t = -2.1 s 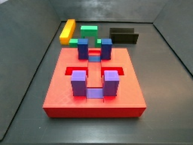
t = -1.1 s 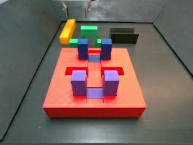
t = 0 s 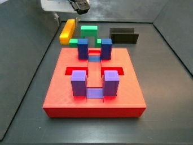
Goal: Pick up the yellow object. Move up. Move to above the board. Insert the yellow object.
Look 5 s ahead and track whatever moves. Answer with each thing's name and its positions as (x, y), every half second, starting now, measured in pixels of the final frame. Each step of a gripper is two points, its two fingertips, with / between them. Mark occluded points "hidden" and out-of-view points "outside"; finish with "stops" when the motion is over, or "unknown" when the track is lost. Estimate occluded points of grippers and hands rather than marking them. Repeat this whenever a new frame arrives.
yellow bar: (68, 31) (68, 31) (68, 31) (68, 31) (68, 31) (68, 31) (69, 29) (68, 20) hidden hidden hidden
gripper: (76, 27)/(60, 26) (75, 28)/(58, 27) (75, 31)/(59, 30) (72, 32)/(62, 31) (71, 32)/(64, 31) (73, 31)/(65, 31) (74, 32)/(66, 31) (72, 22)/(65, 21) outside outside outside

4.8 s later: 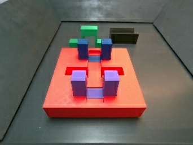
yellow bar: hidden hidden hidden (93, 2) (97, 22) (99, 40) (97, 49) (95, 54) (95, 56) (96, 59) (96, 62)
gripper: outside outside outside outside (104, 15)/(87, 16) (105, 40)/(90, 40) (103, 47)/(88, 47) (101, 50)/(87, 51) (100, 52)/(86, 53) (103, 55)/(89, 55) (101, 58)/(87, 58)

